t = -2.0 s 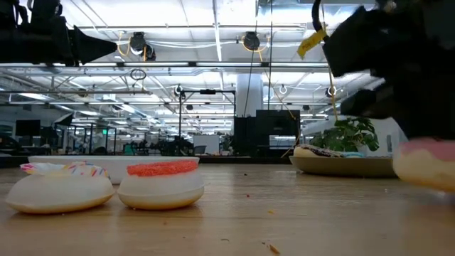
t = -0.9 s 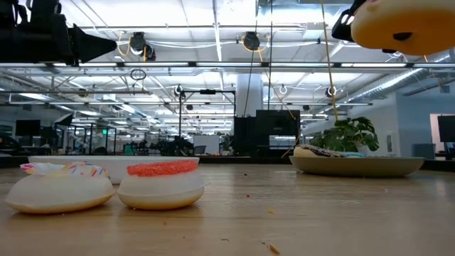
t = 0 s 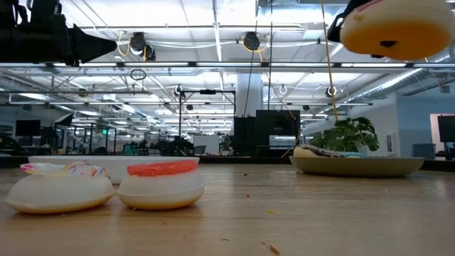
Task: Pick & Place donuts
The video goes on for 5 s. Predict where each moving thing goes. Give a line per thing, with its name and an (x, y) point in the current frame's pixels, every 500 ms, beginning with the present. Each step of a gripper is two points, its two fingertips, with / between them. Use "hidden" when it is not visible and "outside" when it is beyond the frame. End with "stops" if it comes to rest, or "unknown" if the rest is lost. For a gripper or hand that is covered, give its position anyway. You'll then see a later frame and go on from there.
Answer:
pink frosted donut: (397, 28) (351, 81) (368, 115) (385, 149) (390, 154) (381, 150) stops
robot's left gripper: (119, 46)/(119, 44) (119, 46)/(119, 44) (119, 47)/(119, 45) (118, 45)/(119, 44) (118, 45)/(119, 44) (119, 46)/(119, 45) (119, 48)/(119, 46) (119, 48)/(119, 46) (119, 47)/(119, 46) (119, 48)/(119, 47) (123, 74)/(123, 71)
robot's right gripper: (372, 58)/(370, 59) (348, 97)/(347, 98) (370, 142)/(370, 143) (382, 165)/(381, 165) (389, 173)/(386, 173) (376, 158)/(369, 157) (396, 157)/(384, 155) (349, 93)/(342, 98) (333, 66)/(332, 66) (339, 44)/(339, 44) (356, 62)/(356, 62)

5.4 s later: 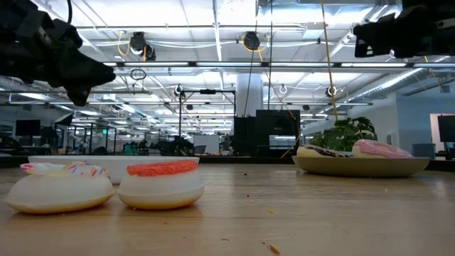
robot's left gripper: (117, 77)/(115, 72) (113, 80)/(110, 76) (110, 46)/(107, 41) outside outside outside outside outside outside outside outside
robot's right gripper: (361, 27)/(361, 27) (370, 19)/(370, 19) (364, 34)/(364, 34) (363, 48)/(363, 48) (364, 36)/(364, 36) (364, 46)/(364, 46) stops

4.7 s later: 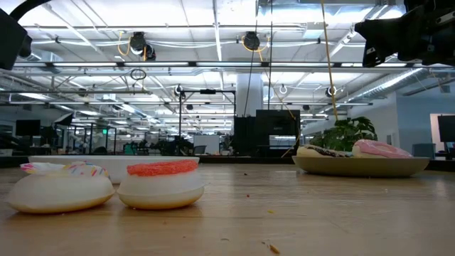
blue frosted donut: hidden hidden hidden (107, 55) (154, 86) (145, 124) (139, 154) (137, 162) stops
robot's left gripper: outside outside (25, 76)/outside (121, 70)/(114, 58) (169, 92)/(169, 84) (143, 139)/(143, 136) (142, 166)/(138, 168) (142, 168)/(134, 174) (155, 115)/(148, 108) (124, 37)/(102, 7) (77, 1)/outside

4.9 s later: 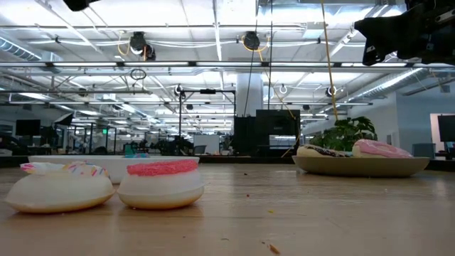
small donut with dark topping: hidden hidden hidden hidden hidden hidden hidden (20, 124) (68, 72) (94, 105) (89, 154)
robot's left gripper: (81, 9)/outside outside (1, 121)/outside outside outside outside outside (5, 114)/outside (80, 52)/(59, 33) (101, 119)/(85, 118) (87, 167)/(70, 172)

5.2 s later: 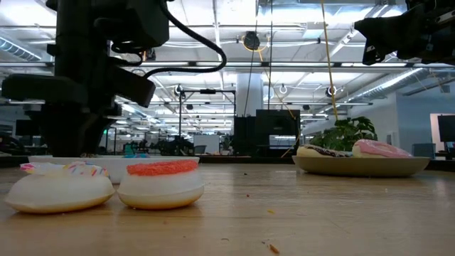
robot's left gripper: (84, 172)/(66, 178) (87, 168)/(58, 177) (129, 99)/(114, 83) (127, 64)/(121, 59) (125, 67)/(124, 66) (157, 57)/(157, 57) (130, 65)/(128, 63) (118, 103)/(61, 79) (108, 161)/(4, 156) (109, 201)/(9, 222) (89, 200)/(36, 208)

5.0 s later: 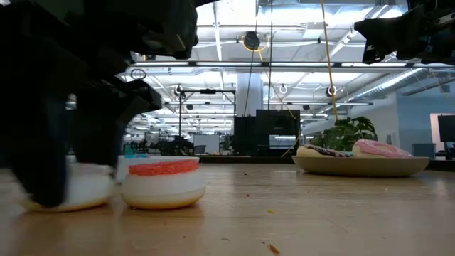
white donut with rainbow sprinkles: (67, 187) (97, 55) (107, 95) (117, 134) (123, 149) (133, 147) (139, 156) (141, 163) stops
robot's left gripper: (89, 200)/(36, 208) (122, 81)/(80, 60) (156, 30)/(134, 13) (139, 131)/(122, 129) (138, 156)/(126, 157) (154, 151)/(140, 154) (154, 151)/(134, 155) (179, 128)/(163, 130) (192, 50)/(185, 36) (177, 15)/(176, 14) (199, 18)/(199, 18)

